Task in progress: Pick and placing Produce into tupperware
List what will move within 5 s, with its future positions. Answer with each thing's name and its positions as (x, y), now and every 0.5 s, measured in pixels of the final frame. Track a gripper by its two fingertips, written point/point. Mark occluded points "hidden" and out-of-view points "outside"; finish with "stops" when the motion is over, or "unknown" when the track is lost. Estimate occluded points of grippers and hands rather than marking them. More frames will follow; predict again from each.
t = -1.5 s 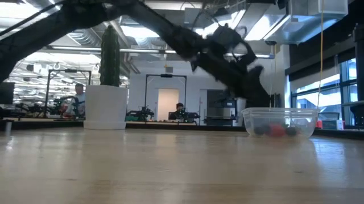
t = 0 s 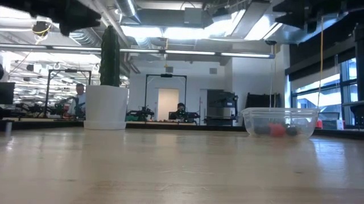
robot's left gripper: (102, 24)/(102, 18) (98, 45)/(98, 40) (102, 58)/(102, 53) stops
robot's right gripper: (271, 9)/(273, 19) (273, 26)/(274, 36) (275, 34)/(277, 45) (272, 60)/(274, 70) (273, 68)/(278, 75) (274, 75)/(282, 80) (276, 77)/(284, 81) stops

